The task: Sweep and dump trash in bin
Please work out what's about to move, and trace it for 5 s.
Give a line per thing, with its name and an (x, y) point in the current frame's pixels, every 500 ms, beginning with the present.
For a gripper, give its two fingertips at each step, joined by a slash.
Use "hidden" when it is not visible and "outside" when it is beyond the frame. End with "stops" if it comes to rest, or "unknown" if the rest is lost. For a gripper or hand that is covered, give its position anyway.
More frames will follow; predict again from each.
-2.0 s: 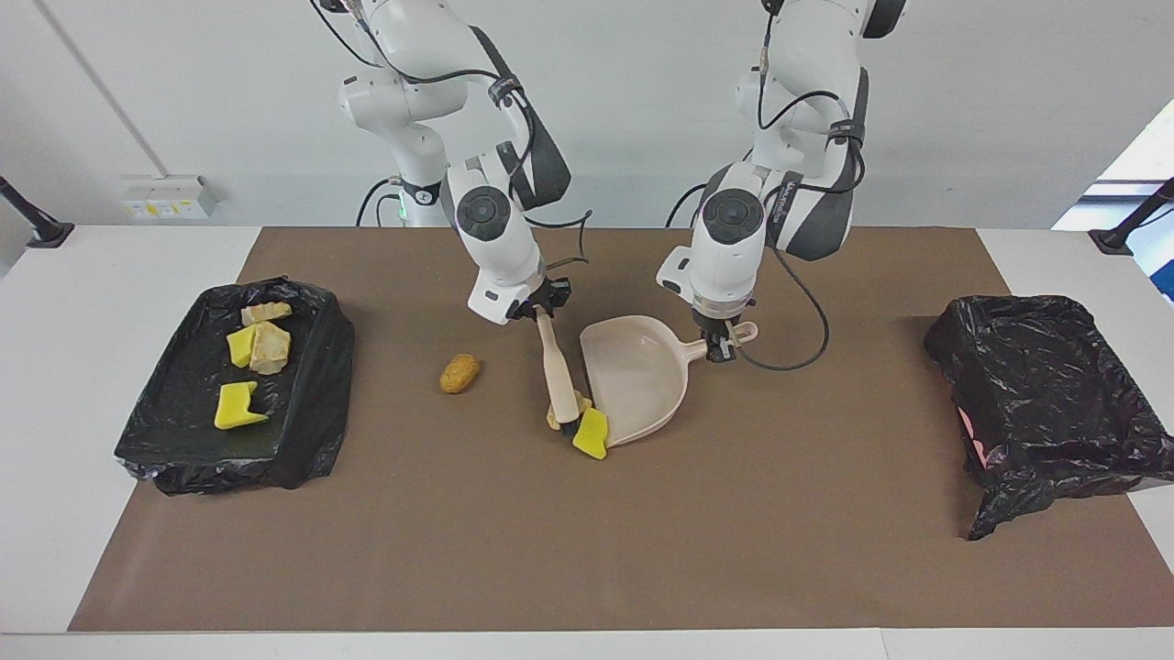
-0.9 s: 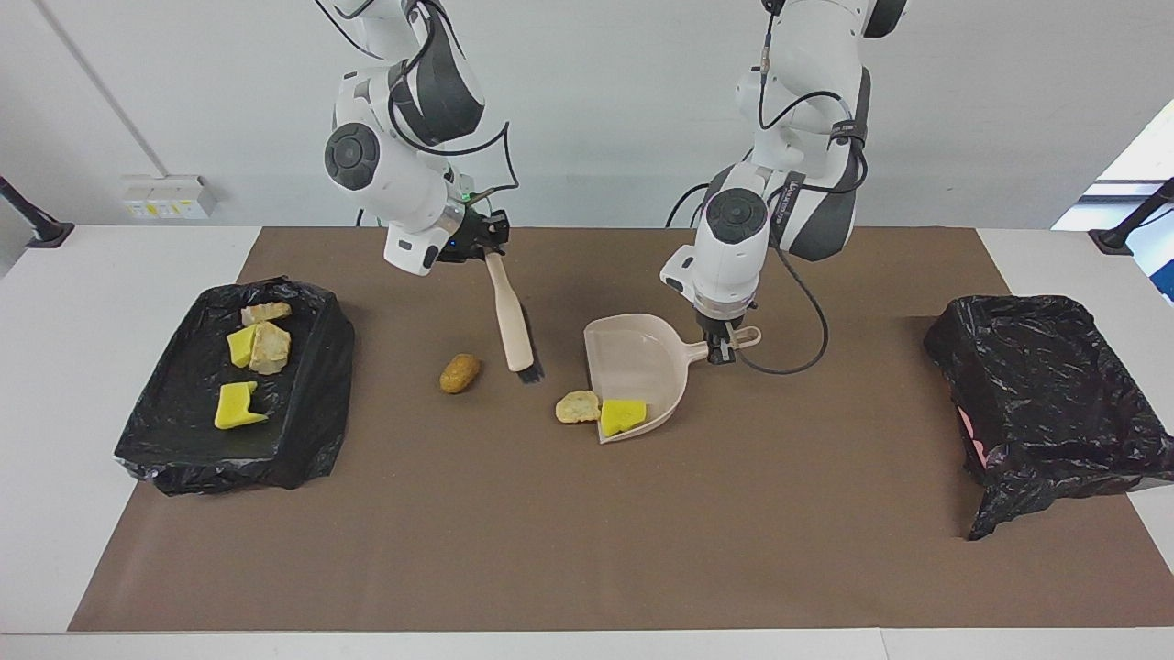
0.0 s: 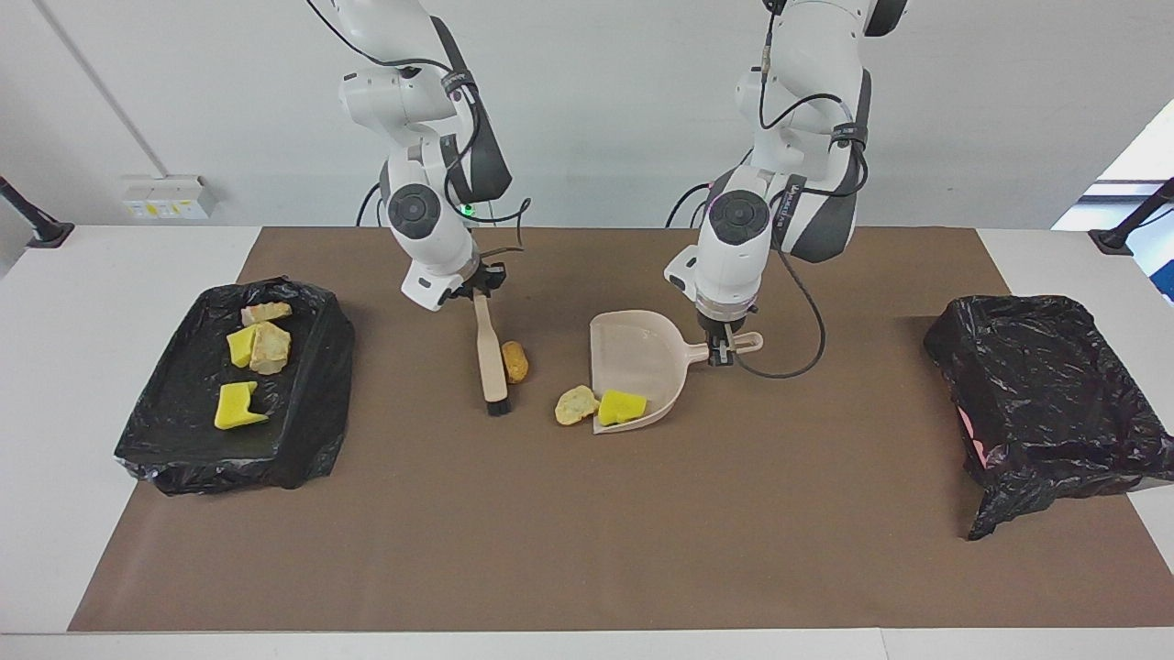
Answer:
beige hand brush: (490, 356) (549, 341) (562, 341) (586, 345) (556, 365) (613, 348) (578, 315) (584, 282) (601, 273) stops
beige dustpan: (649, 365) (651, 365) (651, 365) (653, 366) (659, 369) (660, 370) (670, 373) (711, 378) (801, 370) (913, 352) (1000, 343)
yellow sponge piece: (620, 407) (626, 405) (631, 405) (641, 405) (653, 407) (671, 399) (681, 403) (724, 406) (822, 398) (945, 378) (1040, 366)
pale pastry piece: (576, 405) (580, 407) (583, 409) (589, 407) (603, 400) (647, 389) (646, 388) (681, 393) (775, 386) (895, 370) (985, 362)
brown oval nugget: (514, 361) (577, 354) (587, 352) (651, 356) (658, 371) (667, 369) (677, 372) (720, 375) (814, 363) (926, 340) (1013, 329)
robot's left gripper: (712, 348)/(715, 362) (713, 347)/(716, 362) (714, 347)/(717, 361) (719, 348)/(722, 363) (723, 352)/(727, 366) (726, 352)/(730, 366) (735, 355)/(739, 369) (771, 360)/(775, 374) (876, 344)/(884, 359) (996, 312)/(1008, 327) (1118, 291)/(1136, 305)
robot's right gripper: (470, 297)/(483, 294) (533, 293)/(546, 289) (592, 278)/(604, 274) (537, 277)/(551, 273) (527, 315)/(541, 312) (611, 284)/(624, 281) (556, 253)/(571, 250) (570, 224)/(584, 222) (595, 227)/(608, 226) (597, 232)/(609, 231) (588, 234)/(621, 232)

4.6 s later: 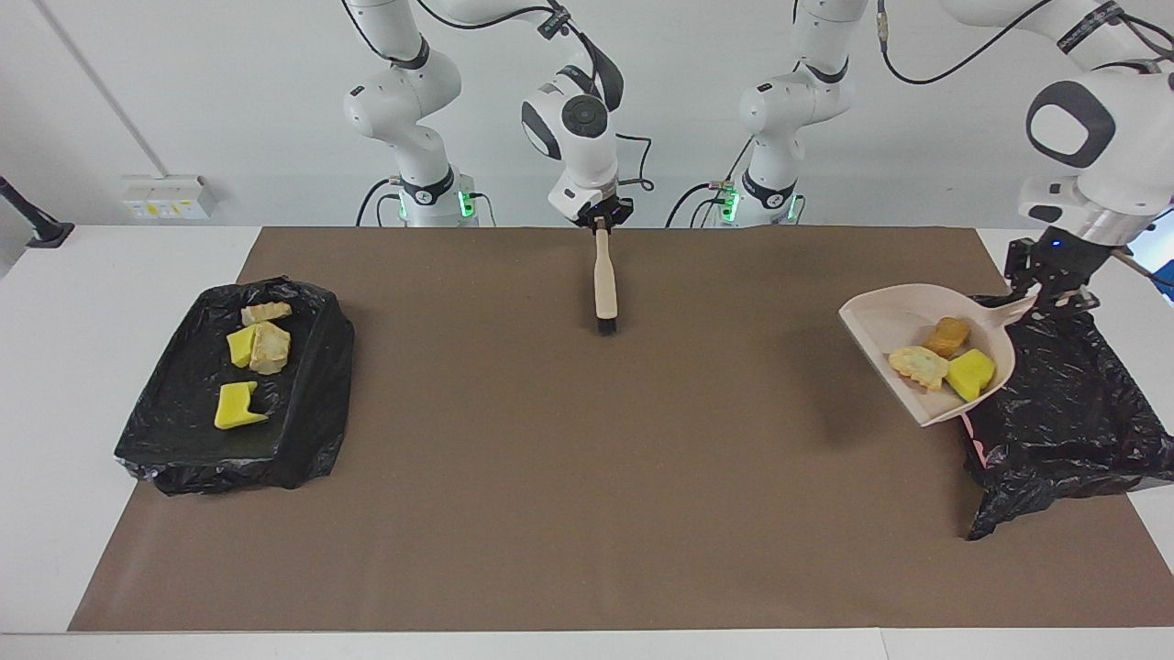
beige dustpan: (936, 348) (1017, 342) (1097, 335) (1121, 330) (1141, 328) (1118, 335) (1073, 350) (973, 375) (831, 409) (752, 429) (680, 444)
yellow sponge piece: (970, 374) (1058, 364) (1145, 354) (1141, 363) (1055, 385) hidden hidden hidden (1060, 389) stops
pale pastry piece: (919, 367) (1001, 360) (1082, 354) (1081, 365) (1022, 409) (1022, 409) hidden hidden (1022, 409) stops
brown oval nugget: (948, 335) (1029, 327) (1110, 319) (1071, 324) (983, 339) (985, 343) hidden hidden (985, 343) stops
robot's left gripper: (1026, 305)/(1040, 319) (1133, 289)/(1152, 303) outside outside outside outside (1150, 306)/(1165, 321) (972, 331)/(990, 345) (835, 336)/(855, 345) (728, 354)/(747, 358) (650, 368)/(668, 371)
robot's right gripper: (596, 232)/(608, 231) (583, 236)/(622, 233) (515, 255)/(564, 257) (420, 273)/(477, 272) (349, 249)/(412, 252) (248, 194)/(314, 198) (266, 190)/(333, 192) stops

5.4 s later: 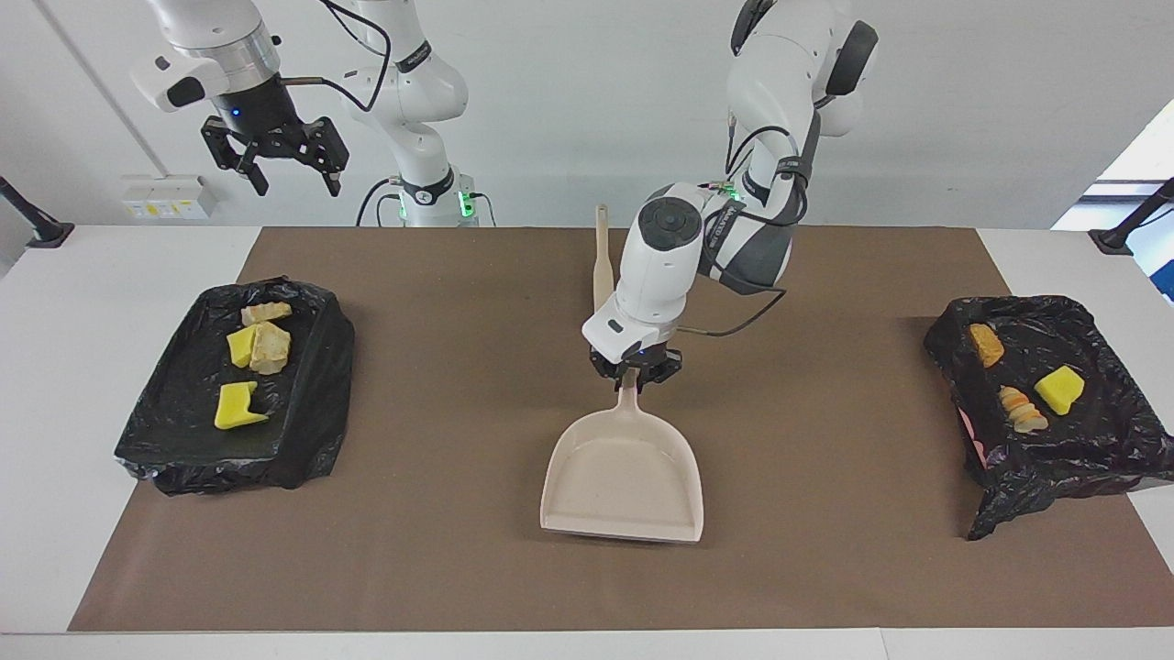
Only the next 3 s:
beige dustpan: (624, 466) (603, 474) stops
robot's left gripper: (619, 388)/(637, 390) (601, 398)/(618, 400) (603, 396)/(620, 398) (601, 395)/(636, 398) (654, 372)/(709, 372) (762, 324)/(822, 327) (853, 258)/(919, 265)

